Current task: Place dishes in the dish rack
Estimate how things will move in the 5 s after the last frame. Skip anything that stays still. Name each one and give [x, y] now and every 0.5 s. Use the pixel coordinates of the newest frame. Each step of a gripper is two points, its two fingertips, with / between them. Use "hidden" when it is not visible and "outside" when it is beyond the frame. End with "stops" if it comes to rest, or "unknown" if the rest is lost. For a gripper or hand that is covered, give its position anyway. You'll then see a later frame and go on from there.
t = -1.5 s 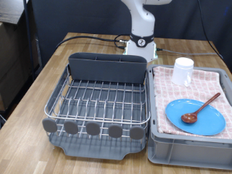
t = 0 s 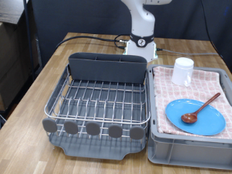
gripper: outside outside outside [205, 18]/outside [205, 37]/outside [205, 43]/outside [210, 60]/outside [208, 74]/outside [203, 86]/[230, 96] [197, 97]/[223, 106] [194, 101]/[218, 111]

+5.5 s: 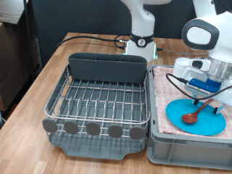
brown wooden spoon: [199, 111] [203, 111] [209, 104] [211, 89] [199, 75] [187, 61] [175, 50] [164, 46] [153, 43] [142, 40] [136, 38]
gripper: [195, 104]/[214, 112] [204, 107]/[207, 108] [213, 100]/[215, 101] [216, 81]/[219, 82] [215, 68]/[218, 69] [198, 55]/[199, 56] [183, 48]/[184, 50] [174, 46]/[176, 48] [159, 43]/[159, 44] [147, 40]/[148, 41] [141, 37]/[141, 38]

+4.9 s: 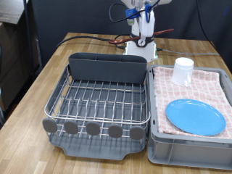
brown wooden spoon: [137, 38] [133, 38] [129, 43] [123, 47] [119, 52] [117, 59] stops
gripper: [142, 38]/[142, 39] [137, 38]/[137, 39] [133, 42]/[133, 43] [127, 46]/[127, 47] [121, 48]/[121, 50] [114, 48]/[115, 56] [126, 40]/[127, 49] [138, 24]/[145, 32] [152, 21]/[167, 29] [159, 25]/[179, 31] [174, 34]/[197, 41]

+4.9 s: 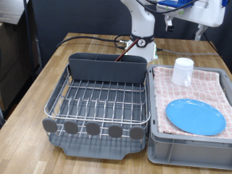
blue plate: [195, 117] [195, 117] [195, 117] [195, 117] [195, 117] [195, 117] [195, 117] [195, 117] [197, 117] [199, 118] [203, 119]
gripper: [171, 32]/[193, 39] [185, 42]/[211, 48] [187, 63]/[213, 67] [184, 72]/[210, 75] [176, 76]/[200, 80] [170, 82]/[192, 87] [167, 89]/[188, 94] [170, 94]/[191, 99] [173, 98]/[194, 103] [175, 102]/[197, 107] [177, 104]/[192, 107]

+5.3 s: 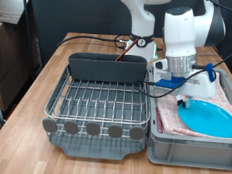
blue plate: [208, 119] [209, 118] [205, 115] [198, 107] [193, 92] [186, 76] [158, 62] [133, 54] [109, 50] [91, 47] [80, 46]
gripper: [181, 105]/[186, 106] [183, 105]/[184, 105] [181, 98]/[182, 99] [176, 86]/[177, 86] [175, 68]/[175, 68] [176, 54]/[176, 54] [152, 38]/[153, 38] [115, 24]/[116, 25] [103, 24]/[103, 25] [79, 19]/[80, 20] [74, 19]/[74, 20]

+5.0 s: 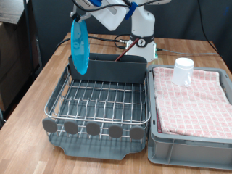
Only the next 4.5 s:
blue plate: [80, 46] [79, 57] [77, 67] [79, 76] [83, 83] [88, 90] [89, 92] [86, 92] stops
gripper: [74, 19]/[74, 20] [72, 21]/[72, 22] [70, 40]/[71, 40] [73, 53]/[73, 54] [77, 62]/[77, 63] [83, 69]/[84, 69] [84, 70]/[85, 70] [82, 68]/[90, 72] [75, 62]/[98, 73] [75, 51]/[101, 62]

